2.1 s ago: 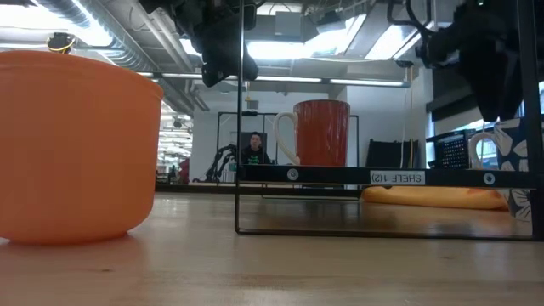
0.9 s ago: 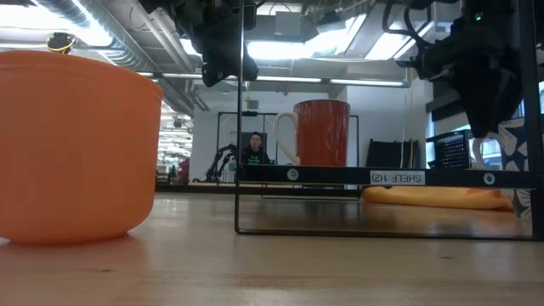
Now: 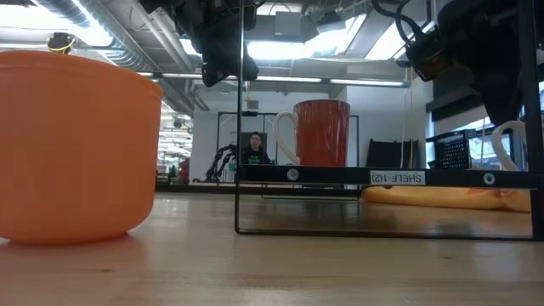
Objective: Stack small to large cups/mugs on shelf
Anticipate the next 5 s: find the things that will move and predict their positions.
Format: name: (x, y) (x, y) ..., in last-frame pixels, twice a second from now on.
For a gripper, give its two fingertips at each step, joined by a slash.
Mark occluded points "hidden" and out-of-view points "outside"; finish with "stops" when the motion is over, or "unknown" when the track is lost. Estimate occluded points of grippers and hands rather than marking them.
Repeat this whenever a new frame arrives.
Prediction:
blue floral mug: (542, 168) (542, 168) (542, 168) (542, 167) (542, 168) (542, 169) (542, 169) (540, 168) (524, 140) (494, 107) (429, 101)
robot's left gripper: (255, 79)/(256, 76) (255, 80)/(255, 76) (253, 81)/(253, 78) (253, 81)/(254, 77) (253, 80)/(253, 77) (253, 81)/(253, 77) (253, 81)/(253, 77) (253, 82)/(254, 78) (253, 82)/(254, 78) (253, 82)/(254, 79) (252, 41)/(252, 37)
robot's right gripper: (497, 121)/(503, 132) (463, 125)/(471, 131) (515, 84)/(532, 84) outside outside outside outside outside outside (532, 85)/(535, 86) (443, 80)/(445, 81)

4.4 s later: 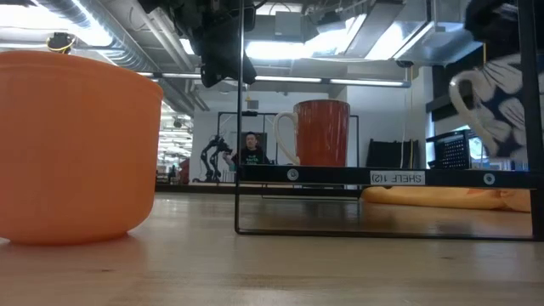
blue floral mug: (507, 108) (442, 102) (377, 97) (353, 99) (343, 100) (339, 106) (335, 112) (334, 112) (334, 112) (335, 116) (336, 124)
robot's left gripper: (253, 82)/(254, 79) (256, 46)/(257, 42) (242, 40)/(243, 36) (233, 30)/(234, 26) (219, 26)/(220, 22) (217, 22)/(218, 18) (216, 24)/(217, 20) stops
robot's right gripper: outside (458, 75)/(461, 76) (392, 90)/(394, 91) (367, 94)/(369, 96) (360, 95)/(363, 97) (355, 97)/(359, 99) (352, 104)/(356, 106) (351, 104)/(354, 106) (351, 104)/(355, 106) (352, 108)/(356, 109) (349, 114)/(353, 116)

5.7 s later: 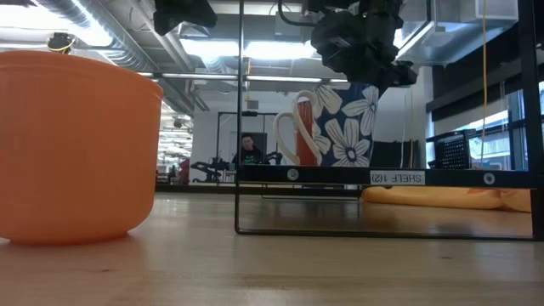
robot's left gripper: (216, 27)/(216, 24) (216, 27)/(216, 24) (216, 27)/(216, 24) (216, 27)/(216, 24) (216, 27)/(216, 23) (211, 27)/(212, 23) (154, 25)/(154, 21) (63, 7)/outside outside outside outside
robot's right gripper: (356, 115)/(360, 117) (356, 115)/(359, 117) (355, 115)/(360, 117) (355, 114)/(362, 117) (356, 91)/(364, 96) (347, 17)/(356, 23) outside outside outside outside outside

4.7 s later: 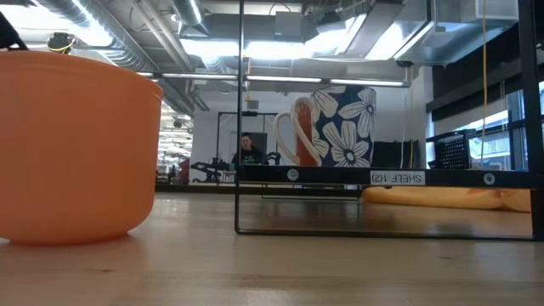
large orange mug: (71, 147) (71, 147) (71, 147) (81, 147) (88, 147) (88, 147) (88, 147) (93, 143) (115, 134) (153, 77) (210, 47)
robot's left gripper: outside (20, 109)/outside (1, 107)/outside outside (16, 115)/outside (32, 133)/outside (32, 139)/outside (20, 137)/(2, 130) (41, 118)/(28, 113) (99, 82)/(93, 78) (153, 42)/(150, 35)

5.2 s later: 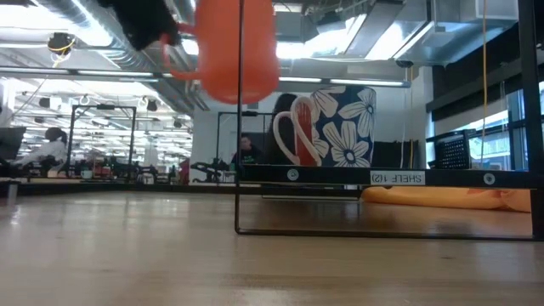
large orange mug: (230, 44) (280, 60) (317, 62) (355, 63) (363, 99) (361, 113) (358, 114) stops
robot's left gripper: (177, 45)/(174, 38) (221, 64)/(220, 57) (274, 57)/(274, 51) (296, 55)/(296, 49) (299, 89)/(300, 84) (300, 105)/(301, 101) (297, 109)/(299, 104) (298, 107)/(299, 102) (285, 58)/(286, 50) outside outside

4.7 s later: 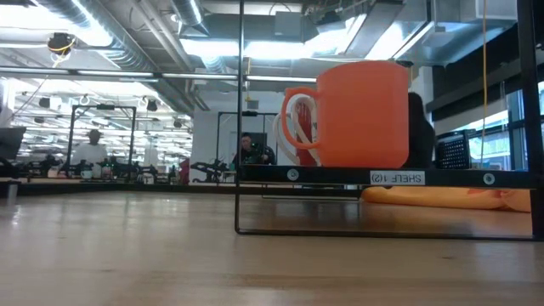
robot's left gripper: outside outside outside outside outside (135, 40)/(130, 31) (140, 67)/(137, 60) stops
robot's right gripper: outside outside outside outside outside (442, 5)/(434, 20) (428, 49)/(424, 60) stops

